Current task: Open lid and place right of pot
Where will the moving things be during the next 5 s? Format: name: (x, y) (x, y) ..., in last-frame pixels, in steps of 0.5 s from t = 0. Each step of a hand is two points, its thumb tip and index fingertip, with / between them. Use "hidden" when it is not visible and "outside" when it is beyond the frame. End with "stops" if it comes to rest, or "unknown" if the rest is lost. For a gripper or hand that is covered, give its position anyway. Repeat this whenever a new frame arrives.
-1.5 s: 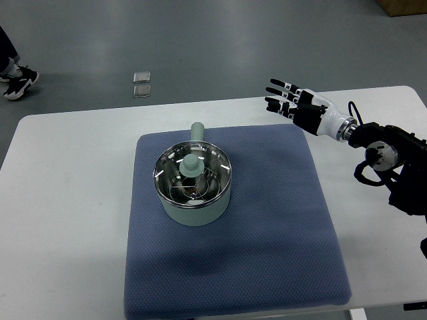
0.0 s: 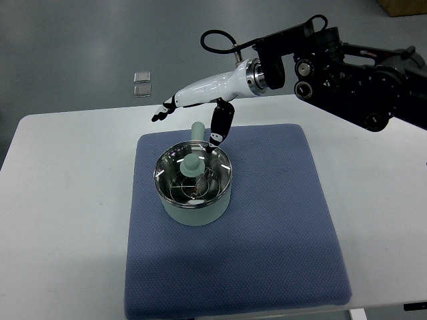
glass lid with green knob: (193, 174) (193, 174) (193, 174) (193, 174) (193, 173) (192, 172) (192, 170) (196, 164) (223, 152) (270, 142) (272, 161)
white and black robot hand: (209, 149)/(153, 120) (210, 157)/(157, 132) (211, 164)/(161, 143) (207, 166)/(164, 151) (203, 165)/(168, 154) (201, 163)/(171, 155) (199, 161)/(175, 157) (203, 154)/(182, 151) (232, 142)/(211, 138) (280, 132)/(260, 127) (282, 152)/(264, 145)

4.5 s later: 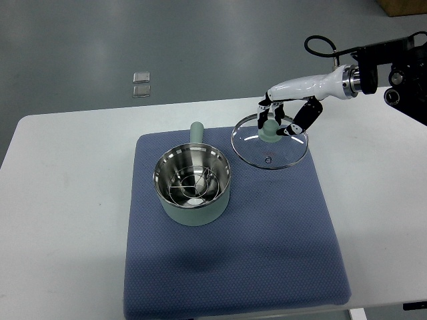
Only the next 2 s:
glass lid with green knob: (270, 141) (272, 160) (274, 173) (273, 176) (272, 178)
white and black robot hand: (280, 132)/(260, 127) (282, 152)/(264, 145) (282, 155)/(264, 148) (277, 131)/(261, 129) (273, 107)/(257, 110)

